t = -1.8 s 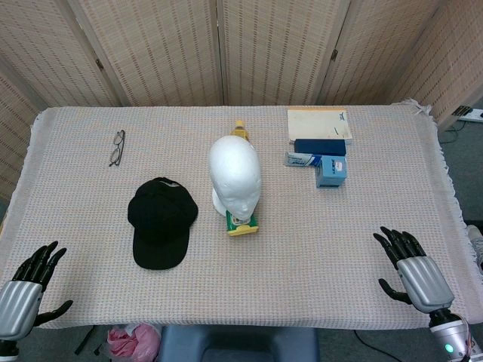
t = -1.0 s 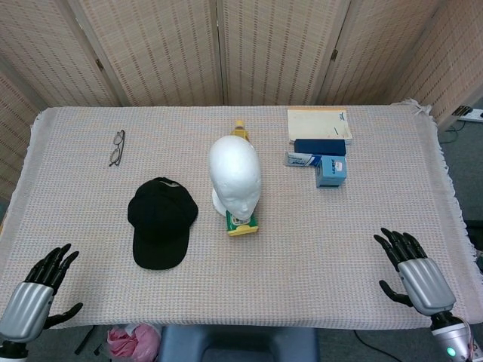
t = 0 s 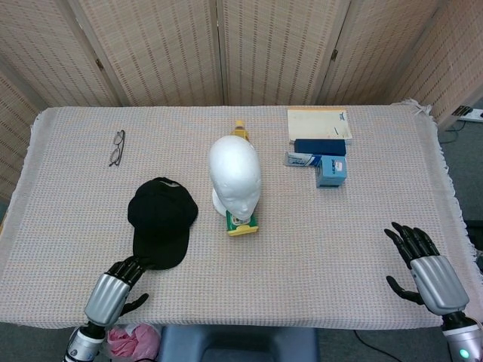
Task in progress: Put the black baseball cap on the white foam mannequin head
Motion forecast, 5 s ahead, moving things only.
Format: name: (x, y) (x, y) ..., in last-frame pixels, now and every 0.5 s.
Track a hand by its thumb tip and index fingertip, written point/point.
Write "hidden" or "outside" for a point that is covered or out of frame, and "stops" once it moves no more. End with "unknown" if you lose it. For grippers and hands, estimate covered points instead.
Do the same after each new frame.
black baseball cap: (162, 222) (162, 222) (162, 222) (162, 222) (162, 222) (162, 221) (164, 220) (164, 219) (160, 216) (152, 211) (144, 206)
left robot hand: (147, 295)/(153, 263) (155, 286)/(159, 261) (160, 282)/(165, 257) (160, 276)/(164, 253) (160, 269)/(165, 249) (162, 265)/(166, 246) (164, 264)/(168, 245) (163, 262)/(166, 244) (156, 258)/(157, 241) (144, 252)/(145, 236) (128, 243)/(129, 229)
right robot hand: (387, 277)/(385, 230) (388, 275)/(386, 228) (389, 277)/(387, 229) (389, 278)/(386, 230) (388, 278)/(386, 230) (392, 277)/(390, 228) (395, 275)/(396, 226) (397, 274)/(398, 225) (396, 276)/(397, 227) (395, 278)/(396, 228) (396, 279)/(396, 230)

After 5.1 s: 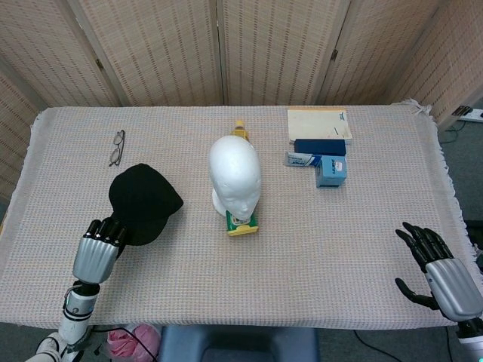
black baseball cap: (143, 205) (125, 189) (108, 166) (125, 137) (144, 98) (180, 93) (206, 112) (216, 133) (227, 161) (235, 176) (235, 181)
left robot hand: (125, 241)/(125, 228) (98, 228)/(99, 213) (82, 207)/(82, 193) (96, 176)/(97, 161) (119, 134)/(122, 115) (160, 124)/(166, 105) (197, 141)/(202, 124) (217, 165)/(220, 149) (230, 197)/(234, 183) (237, 215)/(240, 202) (238, 221)/(244, 204)
right robot hand: (396, 279)/(396, 231) (394, 280)/(394, 231) (396, 278)/(397, 229) (396, 271)/(398, 222) (396, 263)/(398, 216) (401, 257)/(404, 210) (402, 260)/(403, 211) (399, 266)/(397, 217) (401, 273)/(399, 223) stops

